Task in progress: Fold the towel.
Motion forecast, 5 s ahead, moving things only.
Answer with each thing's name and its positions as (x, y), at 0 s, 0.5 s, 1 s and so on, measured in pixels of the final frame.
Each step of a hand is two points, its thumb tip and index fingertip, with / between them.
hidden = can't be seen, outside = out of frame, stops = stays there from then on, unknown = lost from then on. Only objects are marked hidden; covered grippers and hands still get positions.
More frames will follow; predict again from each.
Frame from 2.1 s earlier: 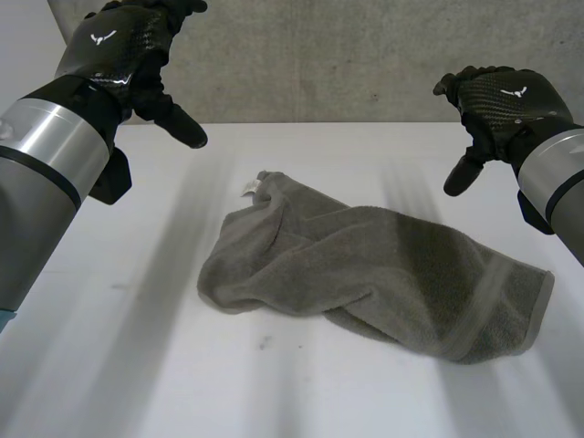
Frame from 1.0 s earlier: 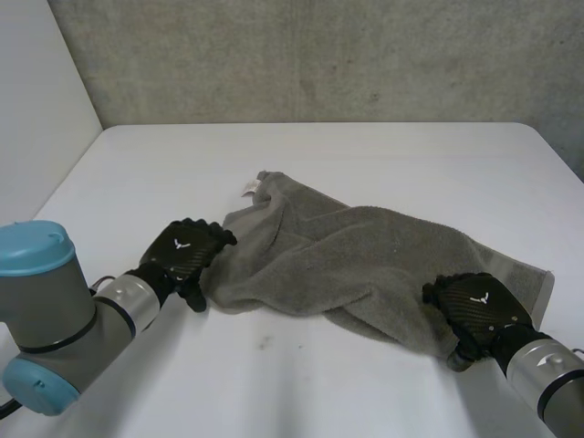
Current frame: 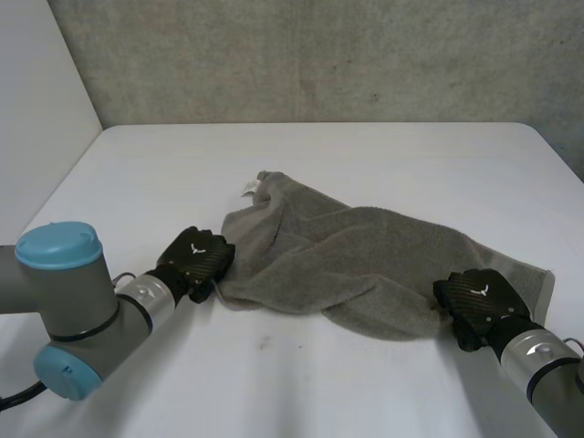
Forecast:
grey towel: (369, 266) (363, 277) (340, 233) (276, 64) (303, 242) (314, 238) (319, 233) (319, 233) (316, 230) (309, 224) (308, 199)
left robot hand: (203, 296)/(230, 255) (175, 263)/(192, 238) (153, 236)/(162, 224) outside (178, 293)/(190, 277) (184, 259)/(197, 244) (190, 204)/(203, 194) (192, 204)/(203, 193) (184, 205)/(193, 195) (172, 210)/(180, 199) (147, 157)/(156, 144)
right robot hand: (464, 339)/(440, 298) (475, 291)/(454, 262) (484, 253)/(465, 234) outside (445, 276)/(416, 241) (455, 285)/(418, 220) (410, 293)/(378, 215) (341, 287)/(329, 213) (341, 269)/(345, 213) (406, 245)/(411, 216) (465, 176)/(466, 152)

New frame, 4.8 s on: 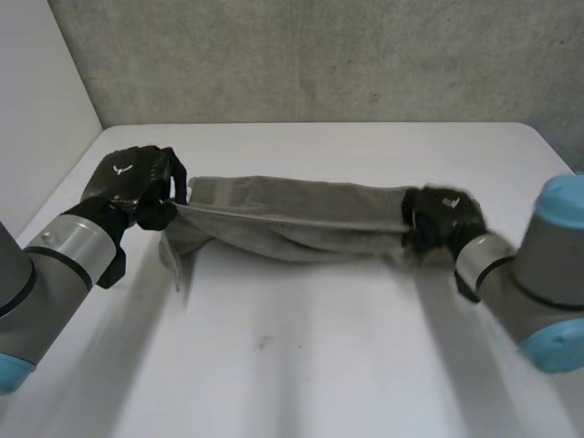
grey towel: (307, 222) (310, 166) (319, 233) (308, 227) (309, 237) (310, 237) (309, 198) (308, 231) (381, 175) (405, 187) (418, 197)
left robot hand: (172, 213)/(182, 202) (108, 73)/(118, 57) (179, 123)/(190, 111) (178, 201)/(189, 191) (184, 236)/(195, 225) (182, 233)/(192, 223) (139, 160)/(151, 148) (120, 151)/(133, 141) outside (230, 169)/(253, 85) (287, 196)/(311, 115)
right robot hand: (409, 242)/(407, 219) (550, 78)/(556, 52) (452, 139)/(443, 116) (431, 233)/(409, 209) (431, 273)/(418, 252) (444, 275)/(441, 257) (504, 184)/(495, 163) (520, 164)/(500, 144) outside (476, 57)/(458, 27) (481, 49)/(461, 19)

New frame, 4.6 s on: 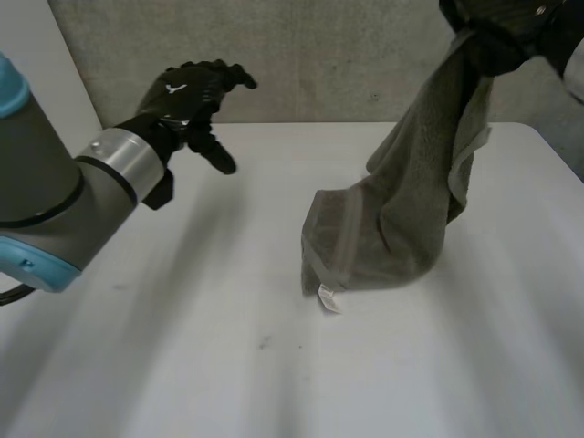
grey towel: (406, 194) (421, 198) (435, 202) (390, 200) (330, 197) (303, 207) (299, 225) (295, 244) (295, 250) stops
left robot hand: (230, 169)/(253, 85) (302, 203)/(325, 123) (373, 238)/(398, 160) (324, 205)/(349, 137) (244, 156)/(270, 98) (219, 165)/(248, 108) (232, 212)/(265, 152) (245, 259)/(282, 196) (233, 276)/(266, 204) (207, 263)/(224, 219) (215, 254)/(227, 222)
right robot hand: (476, 57)/(458, 27) (482, 47)/(462, 17) (487, 38)/(466, 7) (487, 56)/(466, 28) (484, 81)/(464, 58) (470, 130)/(448, 105) (447, 193)/(423, 164) (424, 257)/(398, 223) (429, 278)/(412, 247) stops

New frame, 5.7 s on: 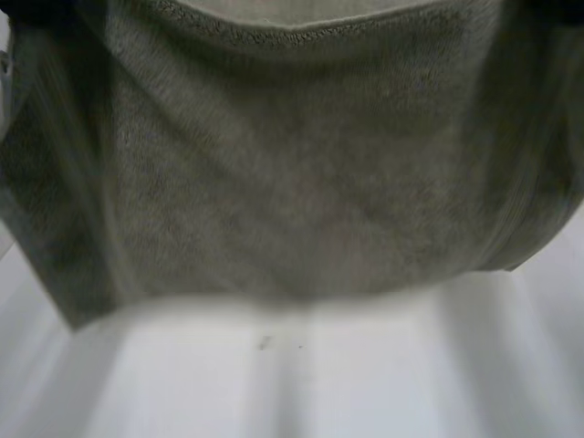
grey towel: (290, 155) (314, 161) (297, 128) (302, 220) (305, 220) (307, 218) (313, 217) (318, 223) (328, 250) (332, 264) (324, 240)
left robot hand: (68, 23)/(91, 9) (157, 62)/(169, 35) (152, 149)/(169, 129) (166, 272)/(191, 244) (156, 272)/(185, 240) (158, 273)/(184, 241) (160, 280)/(182, 235) (134, 283)/(165, 228) (120, 300)/(162, 248) (132, 291)/(171, 251) (159, 227)/(184, 200)
right robot hand: (543, 18)/(520, 0) (459, 44)/(448, 19) (427, 136)/(404, 103) (418, 272)/(397, 241) (452, 267)/(432, 238) (470, 259)/(459, 238) (496, 238)/(489, 222) (520, 239)/(509, 221) (534, 246)/(510, 219) (516, 230)/(487, 199) (462, 181)/(447, 157)

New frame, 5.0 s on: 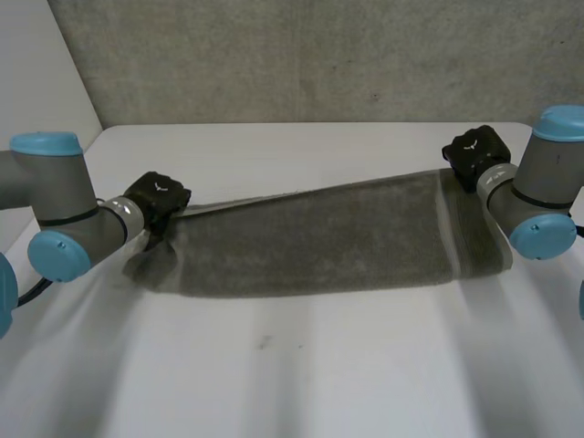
grey towel: (324, 240) (315, 234) (311, 239) (317, 239) (324, 239) (422, 252) (374, 252) (371, 252) (376, 250) (341, 250) (334, 253)
left robot hand: (160, 228)/(184, 201) (149, 212)/(174, 186) (145, 197)/(179, 132) (157, 222)/(186, 150) (170, 248)/(193, 172) (170, 248)/(191, 168) (186, 250)/(212, 167) (216, 248)/(248, 161) (224, 248)/(254, 159) (253, 239)/(276, 152) (298, 254)/(316, 177)
right robot hand: (463, 181)/(447, 157) (456, 187)/(443, 161) (479, 153)/(464, 85) (493, 200)/(478, 149) (507, 250)/(491, 219) outside (365, 282)/(333, 241) (466, 288)/(435, 239) (474, 276)/(450, 236) (373, 258)/(347, 208) (379, 271)/(358, 198)

